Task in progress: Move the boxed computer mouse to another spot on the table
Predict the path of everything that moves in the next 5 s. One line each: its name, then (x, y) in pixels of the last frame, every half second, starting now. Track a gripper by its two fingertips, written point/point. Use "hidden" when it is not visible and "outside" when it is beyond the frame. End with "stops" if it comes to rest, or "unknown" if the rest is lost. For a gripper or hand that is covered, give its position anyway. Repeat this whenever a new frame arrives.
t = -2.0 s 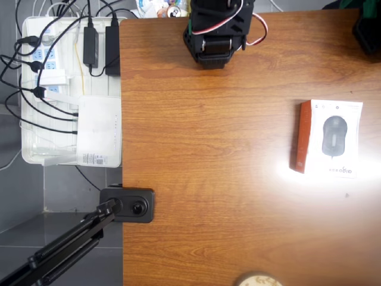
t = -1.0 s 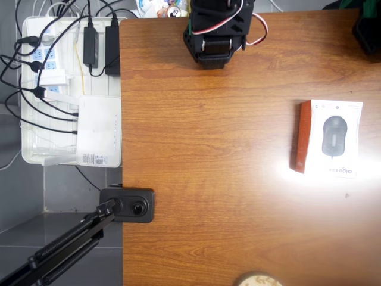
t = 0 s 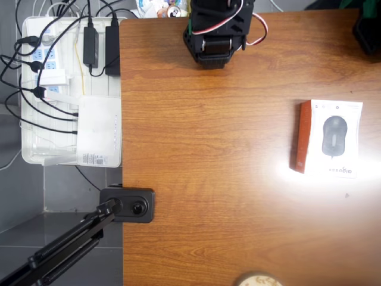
boxed computer mouse: (329, 138) (329, 138) (329, 138) (329, 138) (329, 138) (329, 138) (329, 138) (329, 138) (330, 146) (337, 186) (247, 187)
black robot gripper: outside outside outside outside outside (314, 158)/(368, 164) (303, 117)/(358, 130) (302, 99)/(353, 115) (301, 106)/(350, 123) (314, 145)/(357, 167) (250, 179)/(268, 163)

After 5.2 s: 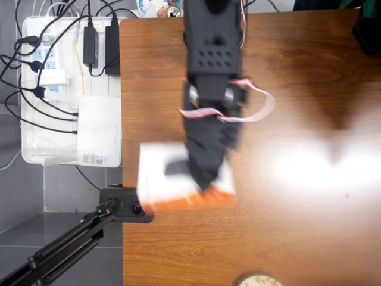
boxed computer mouse: (186, 177) (184, 148) (189, 150) (189, 140) (189, 135) stops
black robot gripper: (204, 191)/(207, 149) (199, 172)/(203, 128) (204, 189)/(206, 144) (198, 246)/(201, 207) (195, 276)/(198, 241) outside outside outside outside outside outside

